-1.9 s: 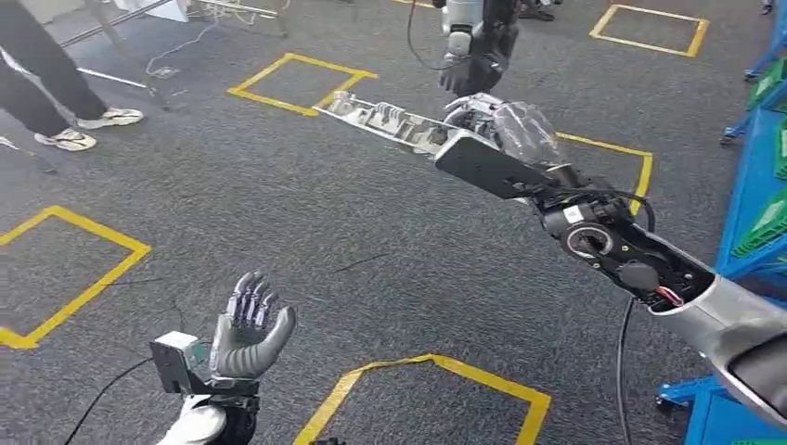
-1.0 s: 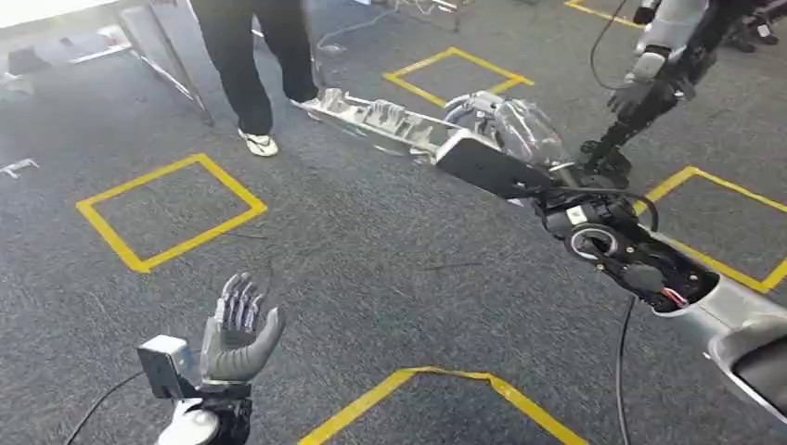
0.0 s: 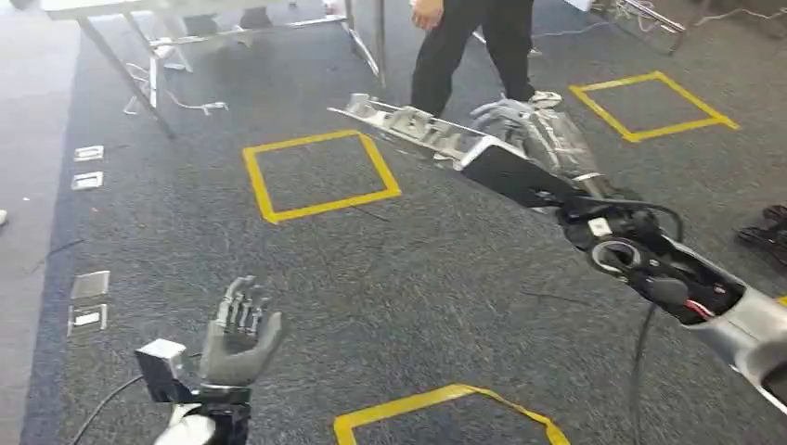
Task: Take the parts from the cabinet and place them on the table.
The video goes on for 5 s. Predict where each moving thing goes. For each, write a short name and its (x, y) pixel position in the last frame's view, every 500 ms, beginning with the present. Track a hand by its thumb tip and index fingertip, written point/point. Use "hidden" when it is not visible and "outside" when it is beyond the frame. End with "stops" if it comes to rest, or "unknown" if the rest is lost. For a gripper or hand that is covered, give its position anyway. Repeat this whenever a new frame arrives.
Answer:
grey plastic hubcap: (437, 145) (445, 166) (477, 161) (483, 172) (486, 169) (489, 156) (491, 138) (495, 129) (498, 126) (502, 130) (494, 123)
right robot hand: (484, 138)/(471, 114) (494, 149)/(480, 128) (520, 149)/(505, 127) (532, 162)/(518, 140) (538, 160)/(523, 137) (545, 148)/(530, 123) (551, 131)/(537, 104) (553, 125)/(539, 96) (561, 121)/(547, 92) (575, 123)/(562, 93) (556, 122)/(541, 92)

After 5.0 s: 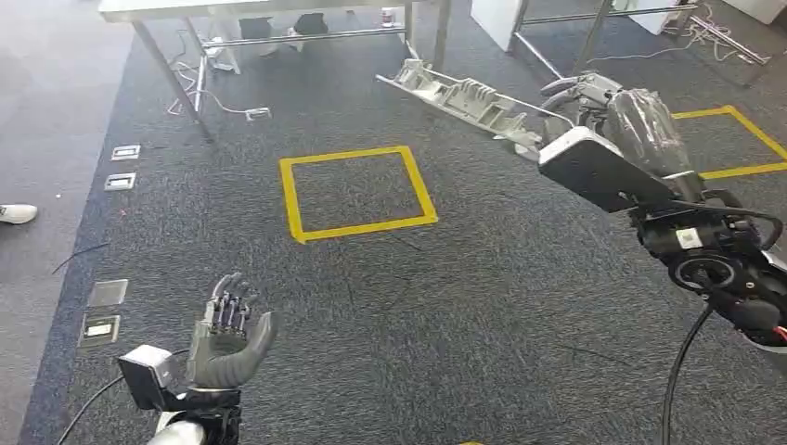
grey plastic hubcap: (494, 123) (487, 136) (466, 136) (461, 135) (463, 134) (452, 134) (444, 133) (443, 133) (443, 133) (449, 138) (448, 140)
left robot hand: (271, 313)/(239, 274) (285, 311)/(256, 272) (278, 311)/(248, 272) (272, 313)/(241, 274) (270, 314)/(238, 276) (279, 312)/(249, 272) (268, 315)/(237, 277) (264, 315)/(233, 277) (263, 315)/(231, 277) (276, 310)/(245, 271) (268, 313)/(237, 274)
right robot hand: (556, 122)/(541, 92) (567, 132)/(550, 101) (547, 134)/(528, 103) (530, 134)/(512, 103) (522, 133)/(504, 102) (535, 133)/(515, 102) (510, 134)/(490, 104) (501, 135)/(482, 105) (500, 136)/(480, 106) (520, 139)/(500, 108) (499, 141)/(480, 111)

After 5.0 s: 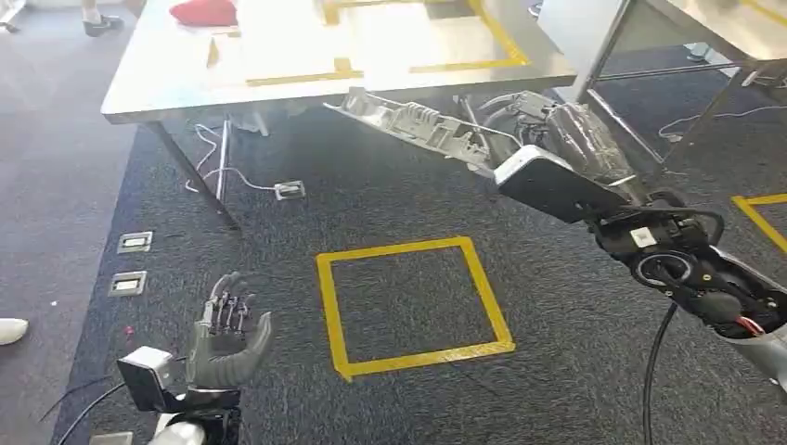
grey plastic hubcap: (448, 140) (430, 144) (437, 140) (435, 140) (434, 140) (434, 138) (437, 129) (433, 99) (436, 83) (429, 70) (409, 55)
left robot hand: (268, 313)/(237, 274) (277, 311)/(246, 270) (267, 315)/(235, 275) (270, 314)/(238, 275) (272, 313)/(241, 275) (276, 312)/(246, 272) (281, 309)/(252, 268) (283, 307)/(255, 266) (287, 307)/(258, 266) (292, 306)/(263, 265) (299, 302)/(271, 260)
right robot hand: (499, 141)/(480, 111) (505, 144)/(483, 112) (487, 141)/(466, 111) (489, 138)/(467, 108) (492, 135)/(470, 105) (497, 132)/(476, 103) (499, 123)/(479, 93) (504, 93)/(483, 61) (501, 72)/(482, 37) (492, 54)/(473, 20) (467, 33)/(450, 6)

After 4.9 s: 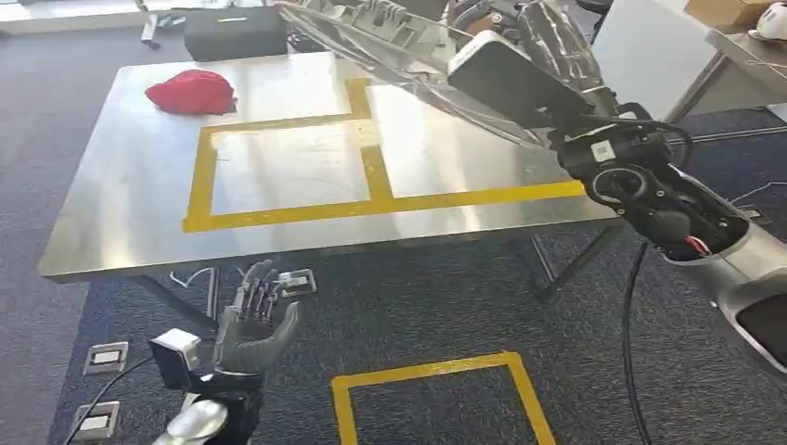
grey plastic hubcap: (412, 59) (400, 39) (397, 49) (391, 59) (392, 63) (404, 81) (404, 93) (408, 91) (402, 71) (416, 34) (424, 33)
left robot hand: (298, 302)/(269, 261) (305, 299)/(278, 257) (306, 297)/(279, 257) (306, 298)/(279, 257) (305, 299)/(278, 259) (305, 302)/(278, 263) (310, 304)/(285, 264) (321, 305)/(296, 263) (310, 305)/(285, 266) (318, 304)/(294, 262) (319, 301)/(294, 260)
right robot hand: (471, 37)/(454, 7) (449, 17)/(437, 0) (438, 25)/(429, 2) (429, 33)/(420, 9) (426, 41)/(416, 17) (429, 66)/(417, 43) (437, 74)/(425, 51) (455, 64)/(444, 41) (437, 52)/(425, 30) (462, 16)/(465, 0) (464, 17)/(470, 0)

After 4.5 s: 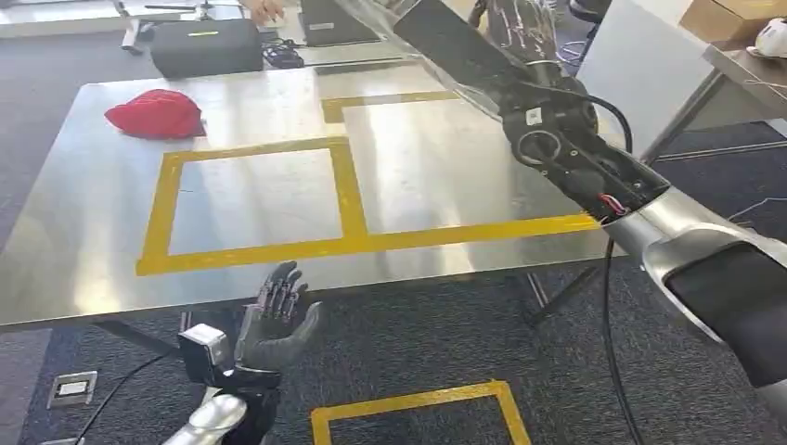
grey plastic hubcap: (416, 34) (424, 33) (432, 31) (440, 30) (419, 173) (421, 181) stops
left robot hand: (318, 304)/(294, 262) (319, 301)/(294, 260) (320, 299)/(294, 259) (321, 296)/(294, 257) (320, 301)/(293, 261) (316, 301)/(290, 261) (302, 299)/(287, 262) (278, 299)/(278, 265) (261, 298)/(265, 266) (245, 297)/(252, 266) (229, 296)/(239, 266)
right robot hand: (462, 16)/(465, 0) (464, 17)/(470, 0) (465, 18)/(475, 0) (466, 18)/(480, 0) (466, 39)/(482, 0) (463, 35)/(480, 0) (461, 30)/(480, 0) (486, 45)/(499, 0) (491, 73)/(497, 24) (489, 104)/(489, 53) (487, 134)/(480, 83)

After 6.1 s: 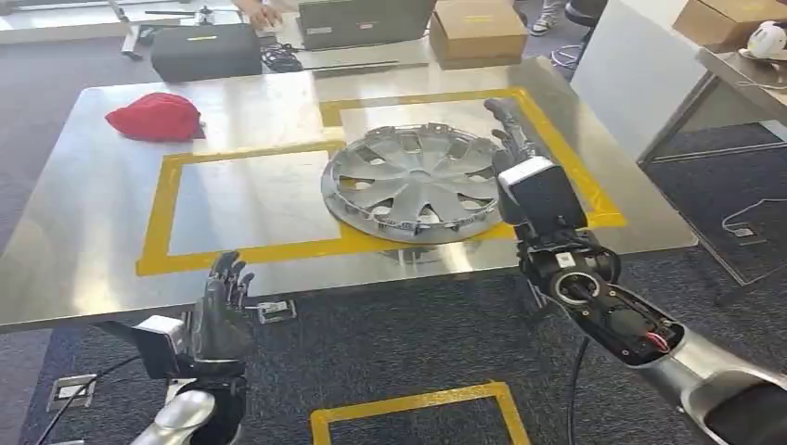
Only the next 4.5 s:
grey plastic hubcap: (422, 182) (422, 182) (422, 182) (422, 182) (423, 183) (428, 187) (388, 190) (319, 196) (273, 207) (215, 221)
right robot hand: (499, 154)/(488, 102) (492, 159)/(479, 106) (483, 163)/(467, 111) (481, 164)/(466, 110) (489, 169)/(473, 114) (503, 169)/(484, 115) (510, 171)/(492, 118) (499, 169)/(479, 115) (511, 171)/(493, 117) (493, 170)/(472, 114)

